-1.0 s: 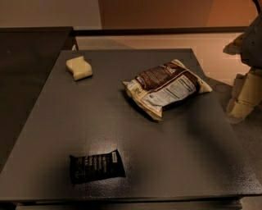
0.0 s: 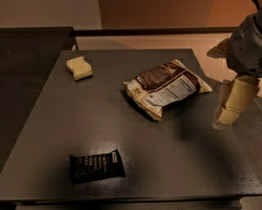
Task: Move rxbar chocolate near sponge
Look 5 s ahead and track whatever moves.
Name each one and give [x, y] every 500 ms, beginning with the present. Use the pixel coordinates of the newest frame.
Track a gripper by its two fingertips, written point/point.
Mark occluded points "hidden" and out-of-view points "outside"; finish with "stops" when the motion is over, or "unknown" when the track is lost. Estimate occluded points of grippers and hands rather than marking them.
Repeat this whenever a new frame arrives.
black rxbar chocolate bar: [97, 167] [97, 167] [97, 167] [97, 167] [97, 167] [97, 167] [97, 167] [97, 167] [97, 167] [95, 164] [93, 160]
robot gripper with beige fingers: [217, 126]/[208, 54] [189, 143]/[180, 69] [161, 160]/[153, 84] [137, 176]/[131, 100] [121, 192]/[116, 116] [114, 198]/[109, 124] [108, 199]/[103, 126] [105, 196]/[100, 128] [105, 192]/[98, 132] [102, 179]/[96, 138] [99, 167]/[95, 144]

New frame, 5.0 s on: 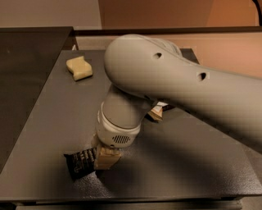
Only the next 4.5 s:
black rxbar chocolate bar: [93, 160] [90, 154] [83, 136] [73, 116] [69, 100] [82, 94] [88, 89] [90, 85] [89, 83] [93, 85]
robot gripper with beige fingers: [99, 167]/[95, 144] [96, 160]/[92, 139] [86, 141]/[85, 125] [75, 120]/[75, 105] [70, 102]/[71, 91] [81, 91]/[80, 84] [88, 86]/[87, 80] [91, 82]/[89, 77] [90, 81]/[88, 75] [85, 93]/[87, 68]

